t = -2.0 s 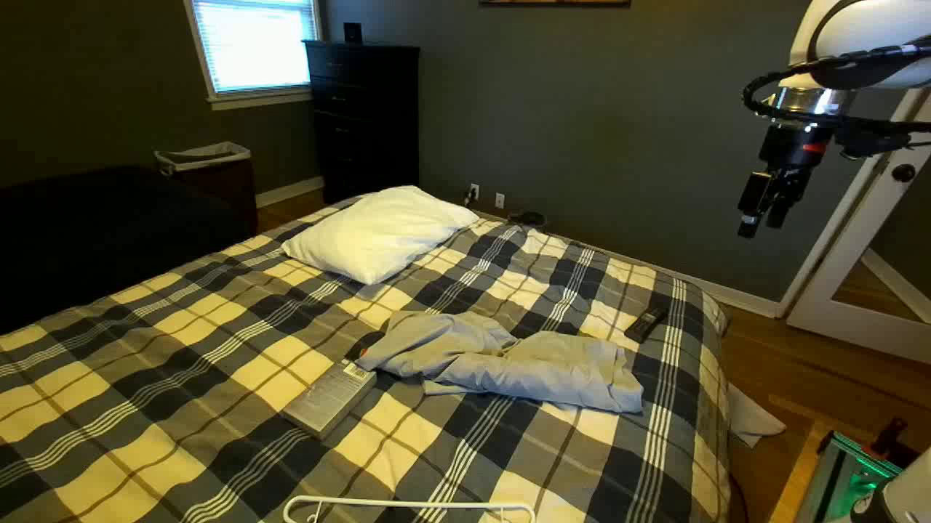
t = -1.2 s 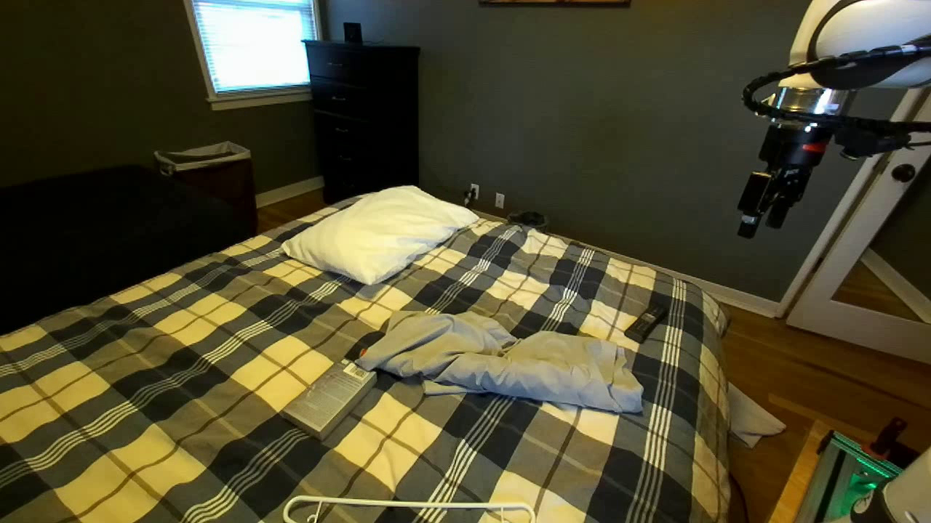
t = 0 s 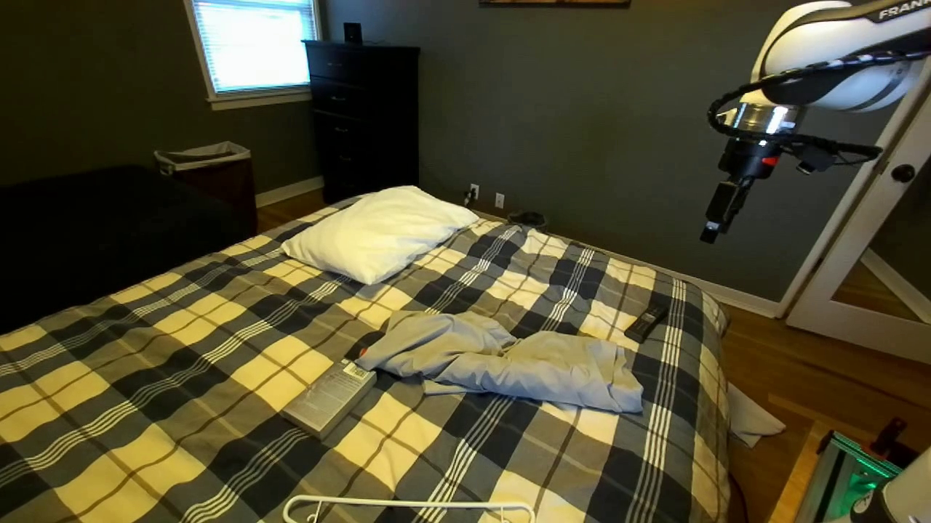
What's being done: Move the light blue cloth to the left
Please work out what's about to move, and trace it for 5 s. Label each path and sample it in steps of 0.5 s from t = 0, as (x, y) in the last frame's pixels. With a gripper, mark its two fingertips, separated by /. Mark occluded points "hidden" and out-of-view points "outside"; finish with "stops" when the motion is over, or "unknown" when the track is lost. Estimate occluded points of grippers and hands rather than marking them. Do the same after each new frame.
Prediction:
gripper: (720, 232)/(708, 242) (681, 249)/(679, 254) (679, 247)/(676, 253) (671, 250)/(673, 256) (657, 267)/(670, 271) (653, 267)/(667, 271) (653, 267)/(667, 271) (653, 267)/(667, 271) (646, 266)/(661, 270) (627, 286)/(641, 290) (614, 305)/(627, 309)

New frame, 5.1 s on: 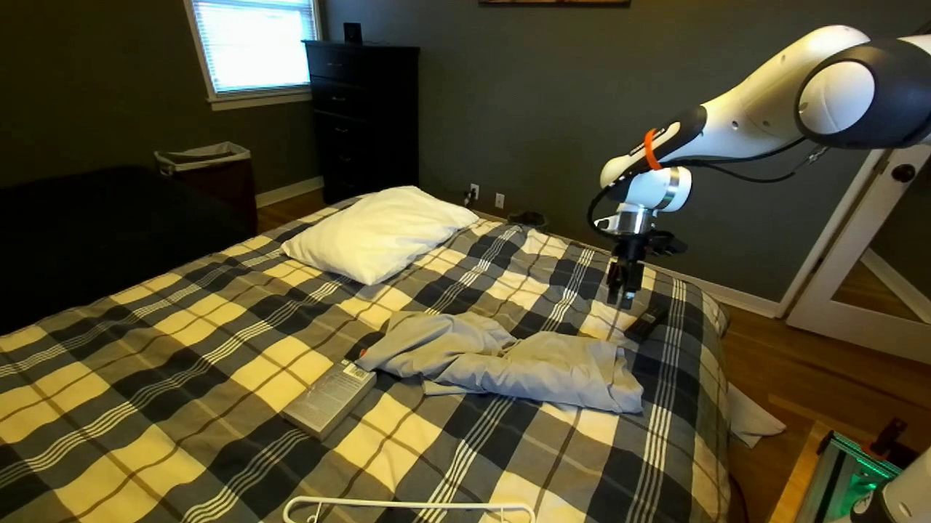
light blue cloth: (502, 362) (502, 362) (502, 362) (502, 362) (502, 362) (500, 362) (499, 366) (498, 369) (492, 377) (489, 384) (488, 385)
gripper: (613, 304)/(626, 309) (605, 312)/(620, 316) (598, 323)/(611, 330) (587, 340)/(599, 349) (582, 357)/(588, 362) (579, 364)/(580, 364) (582, 373)/(583, 373) (574, 378)/(575, 378) (549, 410)/(550, 410) (538, 446)/(540, 447) (516, 411)/(540, 421)

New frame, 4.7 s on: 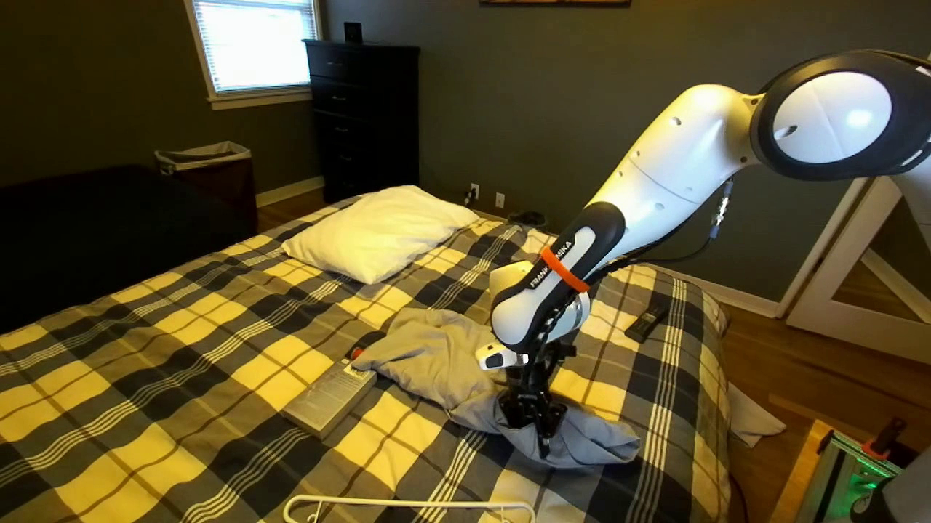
gripper: (535, 451)/(545, 453) (514, 376)/(543, 392) (543, 274)/(567, 297) (535, 266)/(549, 290) (510, 273)/(508, 289) (503, 278)/(498, 292) (502, 281)/(496, 295) (501, 282)/(495, 296) (491, 308)/(483, 318) (480, 331)/(474, 336) (475, 336)/(474, 337)

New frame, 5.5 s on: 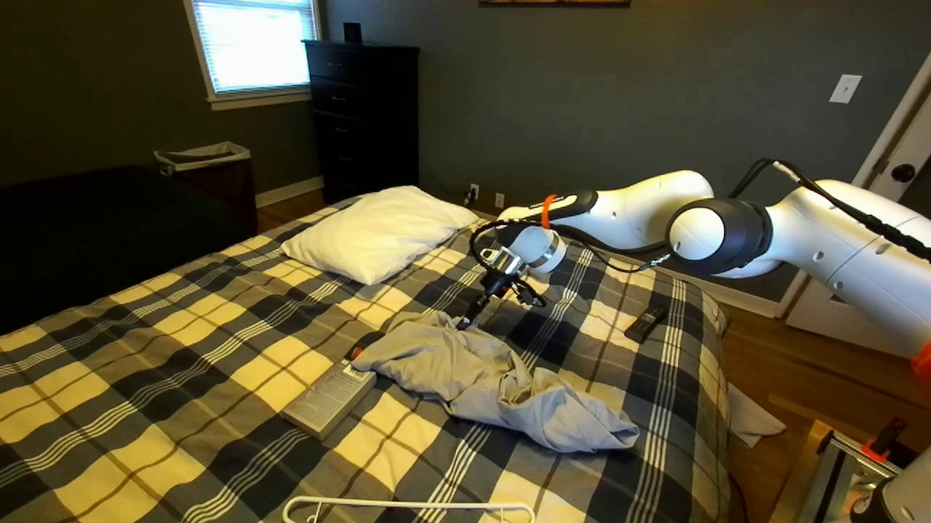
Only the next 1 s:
light blue cloth: (486, 381) (488, 405) (490, 429)
gripper: (461, 330)/(461, 331) (407, 350)/(407, 351) (402, 412)/(407, 415)

